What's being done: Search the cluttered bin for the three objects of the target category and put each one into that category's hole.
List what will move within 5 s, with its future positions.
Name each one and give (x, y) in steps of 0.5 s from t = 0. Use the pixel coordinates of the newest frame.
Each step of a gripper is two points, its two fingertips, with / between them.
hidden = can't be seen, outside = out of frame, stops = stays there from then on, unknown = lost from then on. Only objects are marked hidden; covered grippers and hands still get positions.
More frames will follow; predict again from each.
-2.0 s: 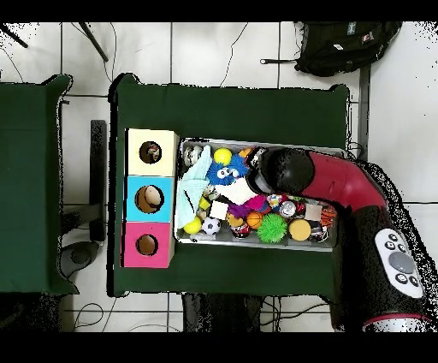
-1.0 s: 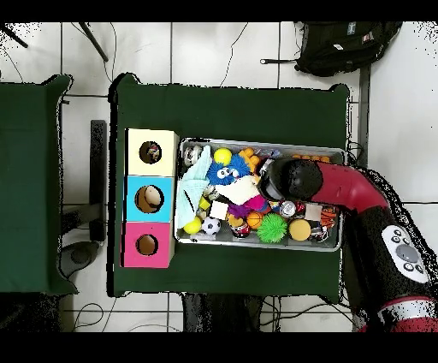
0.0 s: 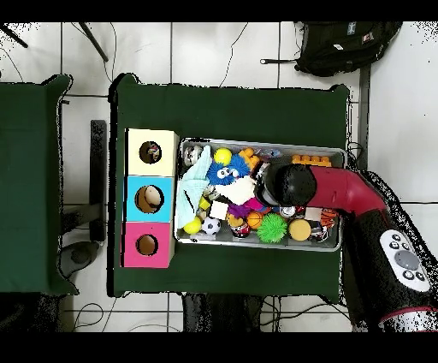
gripper: (261, 170)/(273, 177) (267, 167)/(280, 174) (267, 168)/(280, 175) (268, 175)/(280, 181) (268, 189)/(280, 195) (266, 193)/(278, 199) (265, 193)/(277, 198) (269, 191)/(281, 196) (274, 192)/(286, 197) (273, 193)/(285, 198) (268, 193)/(280, 197)

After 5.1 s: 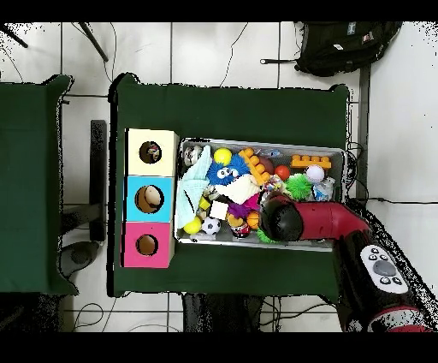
multicolored patterned cloth: (274, 189) (274, 184) (277, 180) (284, 172) (288, 167) (275, 162) (253, 156) (225, 151) (201, 144) (183, 135) (171, 129)
gripper: (268, 192)/(280, 197) (277, 189)/(277, 189) (280, 187)/(280, 187) (290, 180)/(290, 180) (295, 177)/(295, 177) (281, 173)/(281, 173) (257, 169)/(257, 169) (232, 163)/(232, 163) (208, 157)/(208, 157) (192, 147)/(192, 147) (178, 142)/(178, 142)

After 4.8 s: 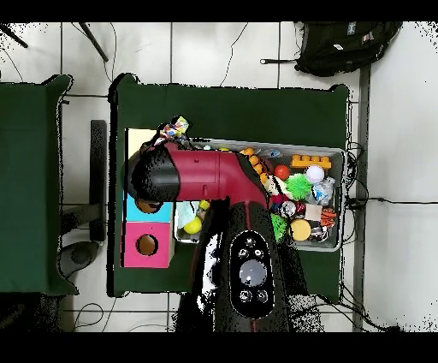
multicolored patterned cloth: (174, 130) (166, 128) (163, 126) (153, 123) (142, 118) (148, 119) (152, 121) (156, 127) (159, 139) (159, 141) (155, 142)
gripper: (183, 144)/(183, 144) (175, 142)/(175, 142) (172, 138)/(172, 138) (161, 135)/(161, 135) (151, 131)/(151, 131) (156, 131)/(156, 131) (159, 133)/(159, 133) (161, 138)/(161, 138) (166, 153)/(166, 153) (165, 153)/(165, 153) (161, 154)/(161, 154)

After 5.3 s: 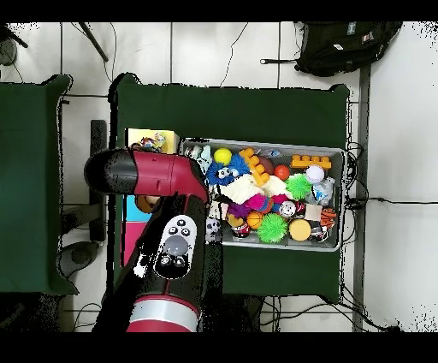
gripper: (159, 156)/(159, 156) (155, 157)/(155, 157) (152, 154)/(152, 154) (154, 156)/(154, 156) (158, 155)/(159, 155) (152, 149)/(162, 155) (155, 151)/(160, 154) (160, 155)/(160, 155) (159, 156)/(159, 156) (150, 149)/(161, 157) (150, 149)/(161, 157)

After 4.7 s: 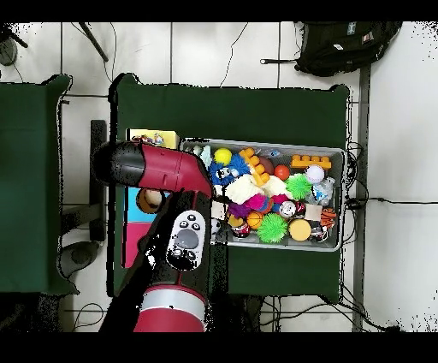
multicolored patterned cloth: (151, 145) (151, 145) (151, 145) (150, 145) (143, 139) (143, 139) (143, 139) (143, 139) (143, 139) (143, 138) (143, 135)
gripper: (150, 149)/(161, 157) (150, 149)/(161, 157) (155, 154)/(155, 154) (153, 155)/(153, 155) (146, 149)/(159, 158) (146, 149)/(159, 158) (146, 148)/(156, 155) (151, 152)/(151, 152) (151, 152)/(151, 152) (149, 149)/(149, 149) (149, 144)/(149, 144)

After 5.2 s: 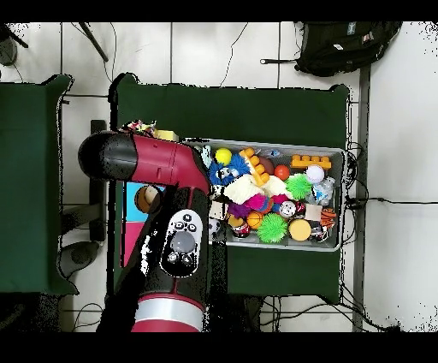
gripper: (149, 142)/(149, 142) (147, 140)/(147, 140) (147, 136)/(147, 136) (154, 139)/(154, 139) (158, 148)/(158, 148) (161, 156)/(161, 156) (163, 162)/(163, 162) (158, 162)/(158, 162) (153, 161)/(153, 161) (161, 148)/(161, 148) (171, 140)/(171, 140)

